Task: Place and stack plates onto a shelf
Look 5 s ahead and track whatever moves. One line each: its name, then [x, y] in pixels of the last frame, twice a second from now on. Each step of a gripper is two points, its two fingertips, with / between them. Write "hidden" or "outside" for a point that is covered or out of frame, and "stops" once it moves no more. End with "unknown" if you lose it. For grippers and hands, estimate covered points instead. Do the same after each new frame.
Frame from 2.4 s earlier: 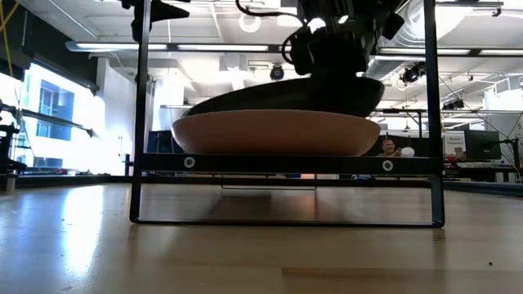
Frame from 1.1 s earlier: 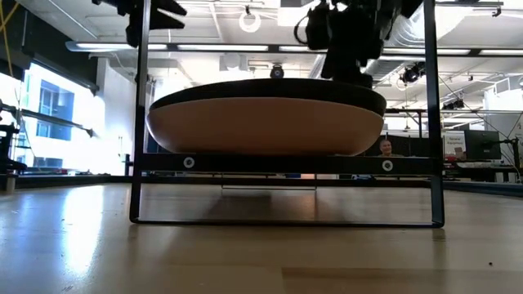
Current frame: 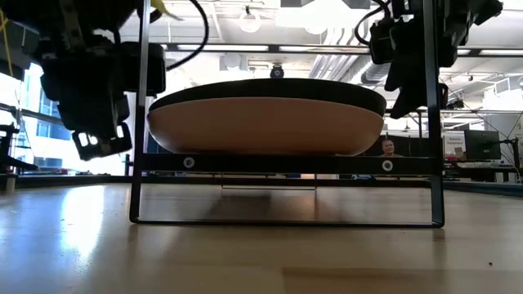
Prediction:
pink plate: [265, 127] [276, 128] [296, 131] [298, 132] [290, 134] [283, 135] stops
black plate: [267, 110] [279, 112] [299, 114] [300, 115] [292, 116] [284, 118] [284, 124] stops
robot's left gripper: [107, 136]/[107, 136] [145, 147]/[145, 147] [193, 143]/[193, 143] [165, 148]/[165, 148] [172, 147]/[172, 147] [192, 139]/[192, 139] [173, 144]/[173, 144] [194, 16]/[194, 15] outside [178, 34]/[178, 31] [67, 56]/[66, 31]
robot's right gripper: [387, 92]/[393, 115] [374, 90]/[381, 112] [379, 90]/[386, 113] [433, 129]/[434, 133] [408, 130]/[409, 131] [376, 133]/[376, 134] [396, 118]/[396, 118] [341, 22]/[341, 22] [336, 11]/[336, 11] [336, 11]/[336, 11] [338, 21]/[338, 21]

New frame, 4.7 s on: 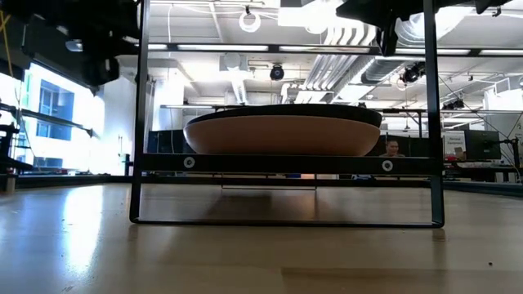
cream plate: hidden hidden hidden hidden [8, 46] [157, 39] hidden hidden hidden hidden hidden
robot's left gripper: [145, 52]/[145, 41] outside outside outside outside [144, 64]/[144, 64] [226, 119]/[226, 119] [239, 133]/[239, 133] [233, 135]/[237, 133] [227, 101]/[238, 93] [212, 6]/outside
robot's right gripper: [336, 13]/[336, 13] [338, 27]/[338, 27] [343, 43]/[343, 43] [345, 47]/[345, 47] [346, 51]/[346, 51] [346, 53]/[346, 53] [346, 53]/[346, 53] [347, 56]/[347, 56] [348, 58]/[348, 58] [347, 57]/[347, 57] [335, 12]/[335, 13]

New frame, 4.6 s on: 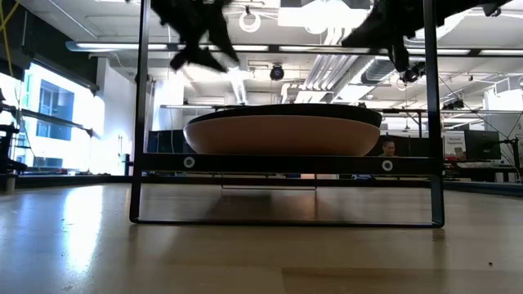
robot's left gripper: [229, 75]/[239, 66] [206, 13]/outside [203, 27]/[206, 9] [203, 28]/[206, 11] [202, 31]/[205, 14] [201, 37]/[204, 20] [198, 41]/[203, 26] [198, 41]/[203, 26] [198, 41]/[203, 26] [198, 41]/[203, 26] [196, 46]/[201, 32]
robot's right gripper: [342, 45]/[342, 45] [335, 13]/[335, 14] [341, 24]/[342, 31] [514, 74]/[512, 107] outside outside outside outside outside outside outside

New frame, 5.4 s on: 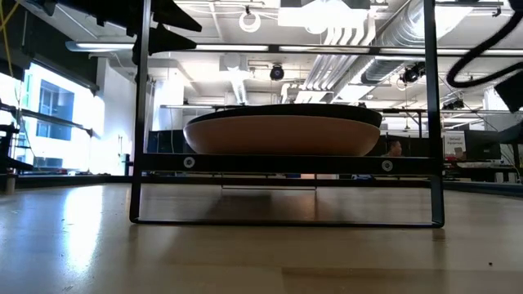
green plate: hidden hidden [454, 18] [351, 30] [295, 80] [286, 111] hidden hidden hidden hidden hidden
robot's left gripper: [197, 45]/[202, 30] [198, 44]/[202, 29] [200, 35]/[204, 20] [202, 28]/[205, 13] [195, 14]/outside [193, 13]/outside [193, 11]/outside outside outside outside outside
robot's right gripper: outside outside [476, 78]/[476, 78] [365, 72]/[365, 72] [320, 113]/[320, 113] [328, 126]/[328, 126] [318, 104]/[326, 116] [375, 86]/[378, 101] [341, 10]/[342, 31] stops

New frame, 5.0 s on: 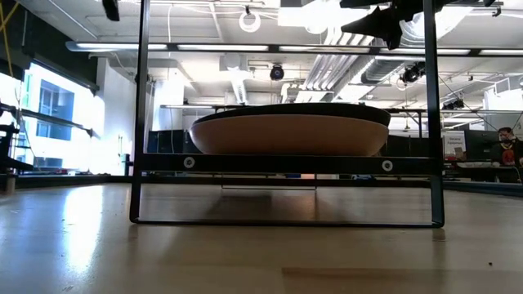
robot's left gripper: outside [133, 14]/[133, 14] [135, 29]/[135, 29] [136, 34]/[136, 34] [136, 36]/[136, 36] [137, 41]/[137, 41] [137, 42]/[137, 42] [137, 45]/[137, 45] [134, 60]/[134, 60] [129, 62]/[129, 62] [129, 62]/[129, 62]
robot's right gripper: [340, 7]/[342, 28] [340, 9]/[342, 30] [346, 17]/[349, 40] [427, 17]/[426, 19] [429, 30]/[429, 30] [436, 37]/[436, 37] [435, 47]/[435, 47] [438, 55]/[438, 55] stops

